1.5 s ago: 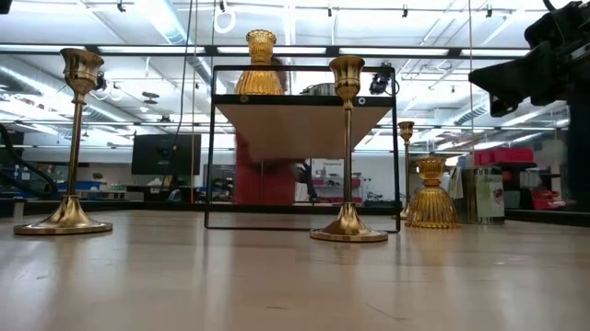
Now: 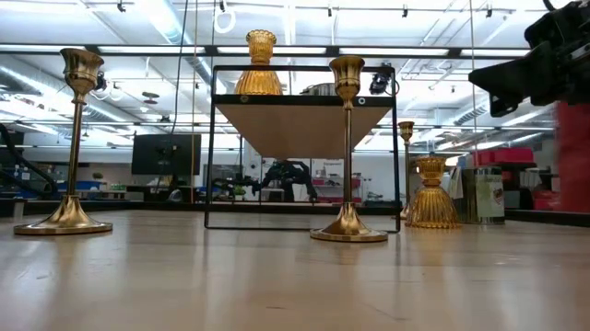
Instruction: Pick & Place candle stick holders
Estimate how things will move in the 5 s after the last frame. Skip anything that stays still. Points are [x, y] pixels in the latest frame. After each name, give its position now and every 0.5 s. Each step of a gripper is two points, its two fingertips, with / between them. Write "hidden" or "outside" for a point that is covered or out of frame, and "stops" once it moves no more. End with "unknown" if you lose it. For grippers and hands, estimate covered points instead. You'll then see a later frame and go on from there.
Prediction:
silver metal tin can: hidden hidden hidden hidden hidden hidden hidden hidden hidden [2, 9] [63, 3]

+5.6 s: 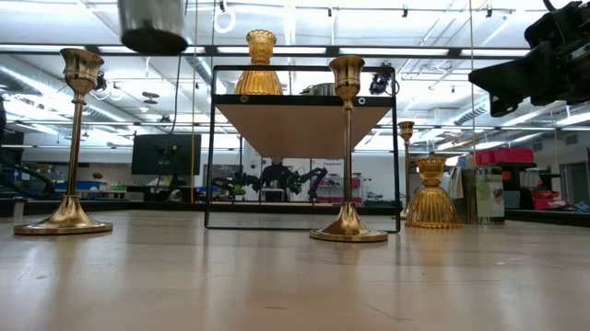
silver metal tin can: [152, 17] [214, 31] [237, 55] [261, 78] [272, 92] [276, 98] stops
robot's left gripper: [177, 2]/outside [223, 24]/[215, 6] [256, 57]/[256, 44] [271, 92]/[272, 83] [280, 97]/[281, 86] [280, 97]/[281, 86] [280, 96]/[281, 86] [287, 73]/[289, 63] [255, 73]/[257, 72] [242, 83]/[243, 83] [245, 101]/[245, 101]

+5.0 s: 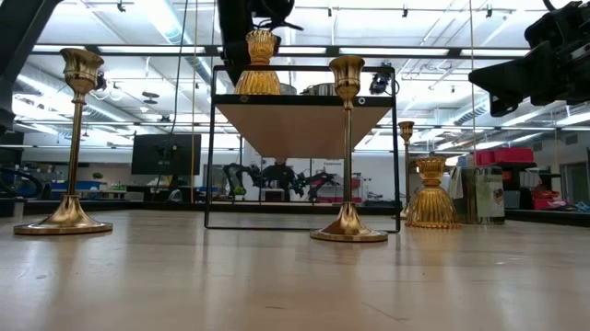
robot's left gripper: [245, 101]/[245, 101] [248, 104]/[248, 104] [251, 103]/[251, 103] [253, 102]/[253, 102] [258, 99]/[258, 99] [243, 103]/[243, 103] [227, 93]/[227, 93] [230, 70]/[230, 70] [260, 31]/[259, 29] [261, 23]/[261, 21] [260, 22]/[260, 20]

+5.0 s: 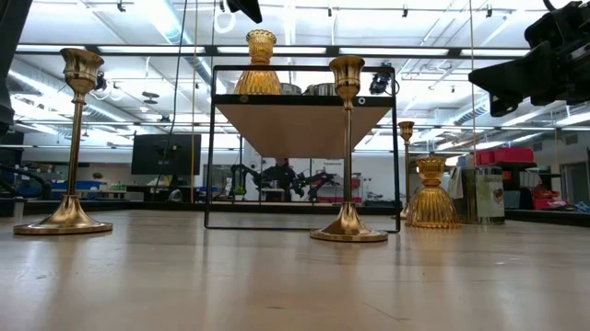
robot's left gripper: [260, 22]/[260, 20] [255, 21]/[255, 19] [273, 16]/[273, 15] [285, 8]/[285, 8] [285, 8]/[285, 8] [288, 6]/[288, 6] [285, 6]/[285, 6] [288, 3]/[287, 2] [287, 3]/[287, 2] [287, 3]/[287, 2] [273, 11]/[273, 11]

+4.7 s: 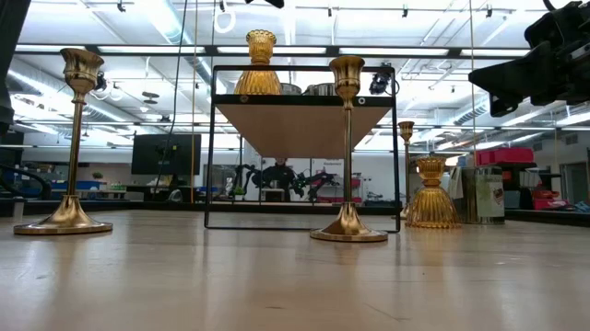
robot's left gripper: [282, 6]/[282, 5] [265, 19]/[265, 18] [225, 51]/[225, 50] [192, 58]/[187, 50] [183, 59]/[167, 39] [163, 35]/outside [160, 24]/outside [147, 42]/outside [132, 54]/[51, 2] [127, 50]/outside [131, 51]/[47, 3]

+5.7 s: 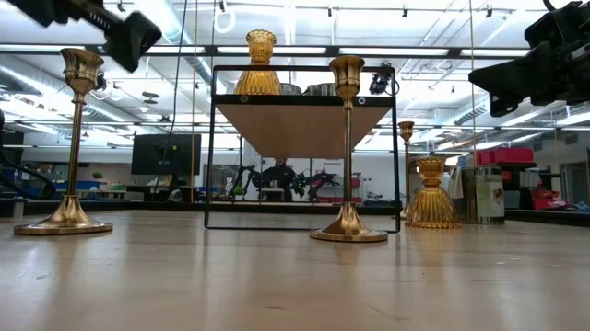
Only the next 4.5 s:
tall brass candlestick holder: [74, 143] [74, 143] [74, 143] [74, 143] [74, 143] [75, 143] [76, 143] [85, 118] [94, 108] [103, 104]
robot's left gripper: [133, 68]/[49, 22] [128, 80]/[46, 36] [127, 80]/[47, 37] [122, 77]/[58, 43] [111, 73]/[72, 53] [111, 73]/[76, 55] [111, 73]/[78, 55] [117, 55]/[87, 35] [125, 25]/[100, 2] [134, 39]/[112, 19]

